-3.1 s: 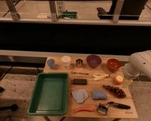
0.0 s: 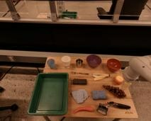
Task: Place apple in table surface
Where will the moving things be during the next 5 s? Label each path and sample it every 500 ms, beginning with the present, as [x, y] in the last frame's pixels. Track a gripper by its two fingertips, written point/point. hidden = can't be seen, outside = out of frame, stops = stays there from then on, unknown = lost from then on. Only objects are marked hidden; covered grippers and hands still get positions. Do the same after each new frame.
robot's right gripper: [123, 87]/[120, 71] [123, 88]/[121, 72] [123, 87]/[120, 71] [120, 84]/[118, 70] [121, 89]/[120, 74] [121, 89]/[119, 74] [119, 84]/[117, 69] [120, 83]/[119, 69] [119, 82]/[119, 68] [120, 84]/[120, 71] [120, 85]/[120, 72]

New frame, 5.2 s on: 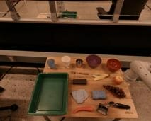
robot's right gripper: [121, 87]/[121, 74] [122, 88]/[122, 75] [123, 87]/[123, 77] [122, 87]/[122, 73] [120, 86]/[120, 73] [119, 85]/[119, 72] [118, 84]/[118, 71] [118, 82]/[118, 74] [118, 78]/[118, 77] [120, 78]/[120, 77] [120, 76]/[120, 75]

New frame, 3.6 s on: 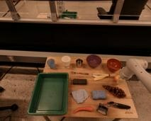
red-yellow apple: [117, 79] [119, 79] [120, 79] [121, 79] [121, 79] [122, 79] [124, 80] [126, 80] [125, 80] [123, 79] [121, 79]
robot's right gripper: [117, 81]/[117, 75] [119, 78]/[119, 77] [120, 78]/[120, 76] [121, 76]/[121, 75] [121, 76]/[121, 74] [121, 78]/[121, 77] [124, 78]/[124, 77] [124, 79]/[124, 77] [123, 77]/[123, 76] [121, 77]/[121, 76] [120, 77]/[120, 76]

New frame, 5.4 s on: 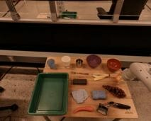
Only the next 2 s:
robot's right gripper: [118, 78]/[119, 75] [118, 83]/[118, 72] [118, 84]/[118, 71] [118, 85]/[117, 71] [119, 83]/[119, 70]

